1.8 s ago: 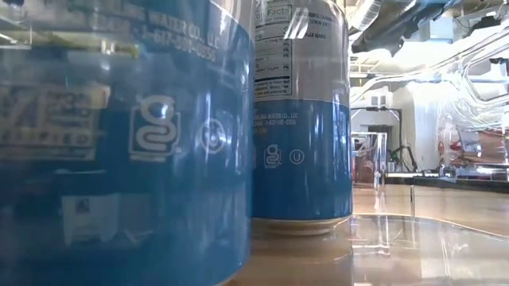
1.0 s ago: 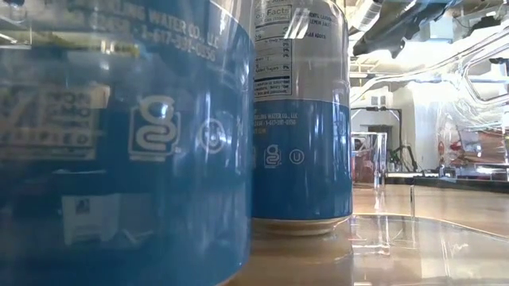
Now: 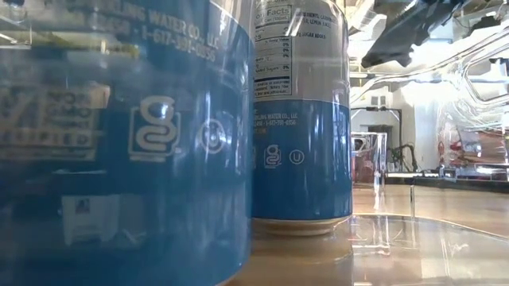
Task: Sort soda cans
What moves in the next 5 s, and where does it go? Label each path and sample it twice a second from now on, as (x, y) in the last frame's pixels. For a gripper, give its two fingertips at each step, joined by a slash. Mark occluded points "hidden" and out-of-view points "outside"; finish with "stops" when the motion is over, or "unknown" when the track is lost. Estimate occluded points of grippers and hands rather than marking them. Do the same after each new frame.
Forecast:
robot's left gripper: (118, 11)/(118, 10) (59, 73)/(68, 67) (23, 94)/(40, 96) (1, 105)/(14, 111) outside/(9, 122) (78, 66)/(84, 39) outside outside outside outside outside
robot's right gripper: (363, 62)/(363, 65) (362, 60)/(362, 64) (360, 59)/(360, 63) (360, 59)/(360, 63) (360, 59)/(361, 63) (360, 59)/(360, 63) (364, 77)/(364, 80) (378, 61)/(378, 66) (426, 35)/(426, 36) (450, 21)/(449, 23) (466, 26)/(465, 29)

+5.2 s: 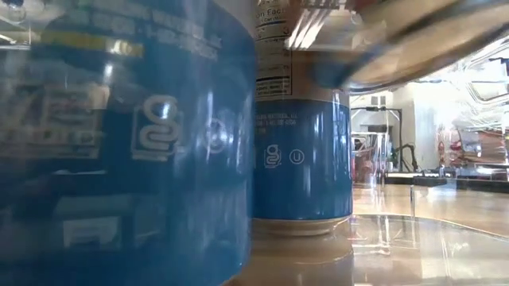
orange and silver can: (429, 4) (421, 8) (417, 29) (429, 87) (429, 87) (429, 87) (412, 87) (386, 87) stops
blue and silver can: (106, 83) (98, 84) (90, 86) (85, 88) (89, 89) (89, 89) (85, 88) (80, 87) stops
robot's left gripper: outside outside outside outside outside outside (171, 8)/(156, 18) outside outside outside (279, 2)/(279, 1)
robot's right gripper: (471, 31)/(470, 33) (467, 25)/(465, 29) (466, 23)/(461, 31) (463, 19)/(458, 27) outside outside outside outside outside outside (368, 36)/(368, 37)

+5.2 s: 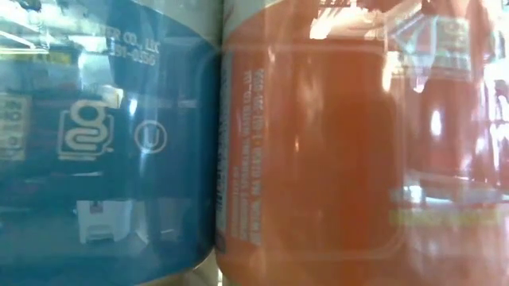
robot's left gripper: (273, 20)/(273, 20) (272, 73)/(272, 73) (227, 108)/(227, 108) (175, 85)/(183, 84) (157, 126)/(175, 126) (150, 146)/(166, 146) (158, 147)/(173, 143) (160, 139)/(175, 133) (172, 140)/(187, 133) (163, 157)/(178, 154) (153, 159)/(160, 159)
robot's right gripper: (367, 65)/(367, 65) (363, 100)/(364, 100) (363, 109)/(365, 109) (387, 116)/(391, 116) (390, 129)/(406, 127) (387, 129)/(405, 127) (382, 128)/(400, 128) (376, 139)/(395, 140) (364, 149)/(382, 150) (368, 152)/(386, 153) (373, 158)/(384, 158)

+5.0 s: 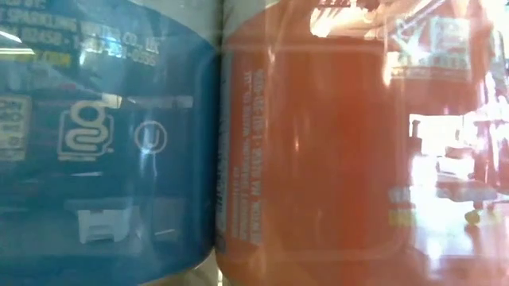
robot's left gripper: (153, 159)/(160, 159) (140, 160)/(146, 159) (139, 159)/(145, 159) (141, 147)/(146, 146) (136, 121)/(143, 119) (135, 108)/(141, 105) (136, 107)/(142, 105) (138, 107)/(143, 105) (144, 105)/(148, 103) (147, 102)/(151, 99) (145, 83)/(148, 79)
robot's right gripper: (373, 158)/(384, 158) (367, 138)/(380, 140) (360, 147)/(373, 150) (368, 159)/(372, 159) (385, 155)/(389, 156) (394, 155)/(399, 155) (407, 156)/(411, 156) (399, 153)/(404, 154) (397, 152)/(406, 152) (383, 150)/(403, 152) (375, 140)/(392, 143)

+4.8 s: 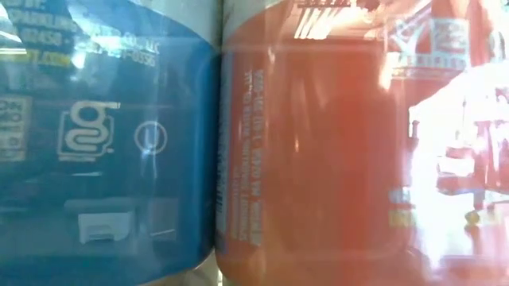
orange and silver can: (386, 87) (386, 87) (386, 87) (386, 87) (386, 87) (386, 87) (390, 87) (418, 89) (418, 89) (398, 93) (394, 94)
blue and silver can: (80, 87) (80, 87) (80, 87) (80, 87) (80, 87) (80, 87) (91, 88) (192, 97) (211, 101) (239, 109) (245, 111)
clear plastic bin: (254, 135) (254, 135) (254, 135) (254, 135) (254, 135) (254, 135) (257, 135) (270, 135) (287, 135) (328, 132) (338, 131)
robot's left gripper: (146, 91)/(150, 88) (155, 57)/(156, 51) (138, 26)/(132, 16) (70, 35)/(51, 17) outside outside outside outside (65, 205)/(58, 195) (141, 179)/(149, 175) (84, 62)/(78, 33)
robot's right gripper: (378, 145)/(396, 148) (386, 129)/(403, 131) (398, 57)/(408, 75) outside/(463, 5) outside (479, 71)/(461, 103) (402, 89)/(401, 109) (415, 88)/(411, 108) (467, 87)/(453, 111) outside/(501, 103) outside

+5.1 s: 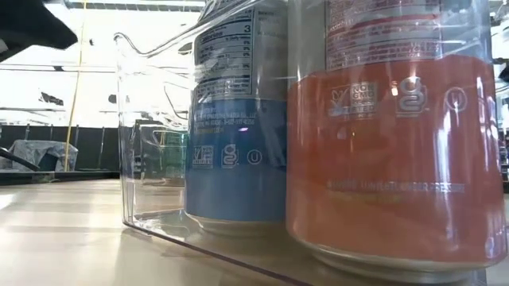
orange and silver can: (394, 94) (399, 95) (382, 114) (394, 114) (371, 117) (272, 126) (255, 129) (250, 133) (258, 137) (252, 141) (244, 142)
blue and silver can: (245, 111) (250, 113) (301, 126) (309, 128) (294, 129) (237, 134) (235, 136) (242, 138) (253, 142) (248, 144) (240, 145)
blue and silver can: hidden hidden (463, 123) (459, 125) (437, 126) (344, 133) (324, 136) (318, 138) (324, 140) (311, 144) (299, 146)
clear plastic bin: (338, 131) (346, 131) (402, 131) (410, 131) (396, 130) (337, 127) (314, 128) (307, 130) (312, 136) (298, 141) (286, 143)
robot's left gripper: (74, 35)/outside (123, 114)/(121, 92) (206, 140)/(216, 135) (193, 63)/(200, 50) (151, 44)/(153, 23) (147, 46)/(148, 26) (127, 125)/(134, 116) (179, 155)/(189, 153) (196, 157)/(207, 158) (190, 144)/(200, 146) (159, 134)/(169, 136)
robot's right gripper: outside outside outside outside outside (443, 106)/(426, 132) (432, 48)/(414, 79) (474, 82)/(453, 107) (390, 154)/(386, 166) (312, 134)/(318, 146) (313, 51)/(314, 74)

